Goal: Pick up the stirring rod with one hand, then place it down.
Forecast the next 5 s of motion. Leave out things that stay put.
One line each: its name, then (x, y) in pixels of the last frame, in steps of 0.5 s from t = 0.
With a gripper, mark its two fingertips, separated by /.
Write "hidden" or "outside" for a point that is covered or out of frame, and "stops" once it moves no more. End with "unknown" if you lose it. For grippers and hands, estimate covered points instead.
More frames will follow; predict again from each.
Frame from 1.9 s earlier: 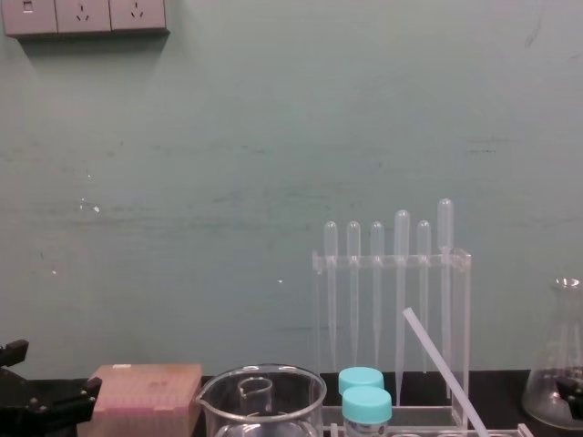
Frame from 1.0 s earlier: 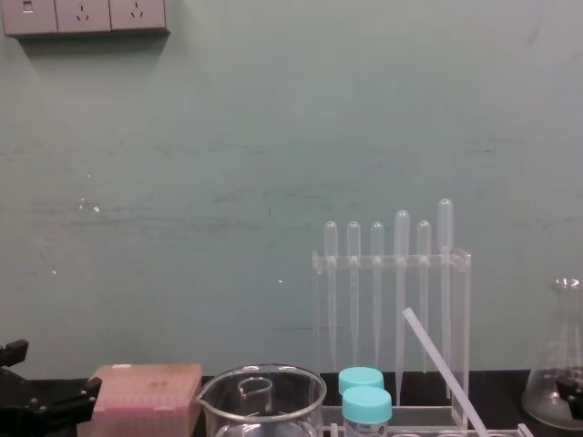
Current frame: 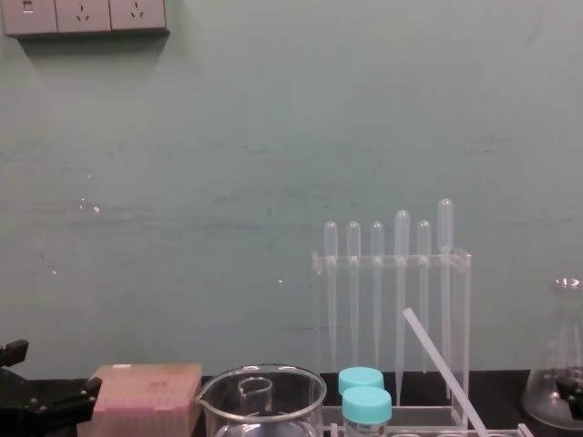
white plastic stirring rod: (471, 413) (471, 413) (471, 413) (471, 413) (471, 413) (471, 413) (471, 410) (470, 405) (486, 296) (500, 249) (510, 262)
right black gripper: (560, 385)/(581, 346) (529, 317)/(580, 271) (473, 286)/(533, 238) (412, 326)/(462, 283) (403, 373)/(449, 341) (406, 370)/(445, 343) (414, 362)/(441, 344) (426, 352)/(438, 344) (459, 232)/(468, 227) (481, 179)/(491, 175) (493, 188)/(504, 185)

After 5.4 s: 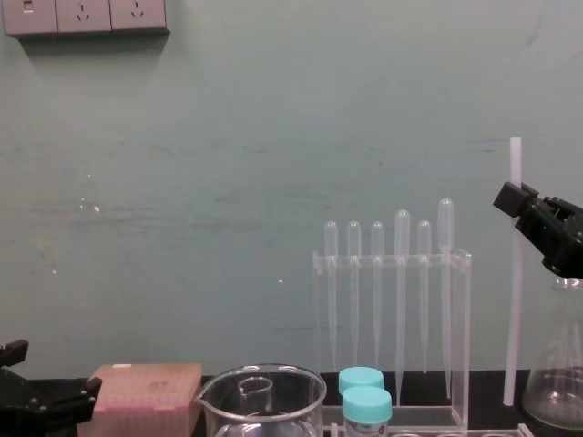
white plastic stirring rod: (517, 271) (517, 271) (517, 270) (516, 269) (516, 269) (516, 269) (515, 269) (510, 291) (506, 312) (501, 338) (494, 372)
right black gripper: (502, 196)/(514, 193) (502, 195)/(513, 192) (501, 194)/(513, 192) (501, 194)/(513, 191) (501, 194)/(513, 191) (500, 194)/(512, 191) (499, 194)/(511, 191) (491, 218)/(503, 215) (484, 242)/(495, 239) (475, 271)/(486, 267) (466, 307)/(476, 302)

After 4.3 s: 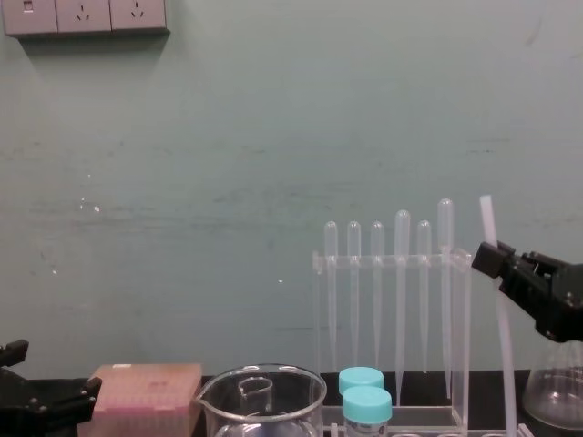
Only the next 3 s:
white plastic stirring rod: (504, 325) (497, 359) (491, 392) (483, 404) (475, 411) stops
right black gripper: (479, 257)/(490, 253) (470, 292)/(480, 288) (460, 328)/(470, 323) (452, 335)/(469, 325) (443, 336)/(471, 318) (461, 296)/(501, 278) (475, 267)/(524, 249)

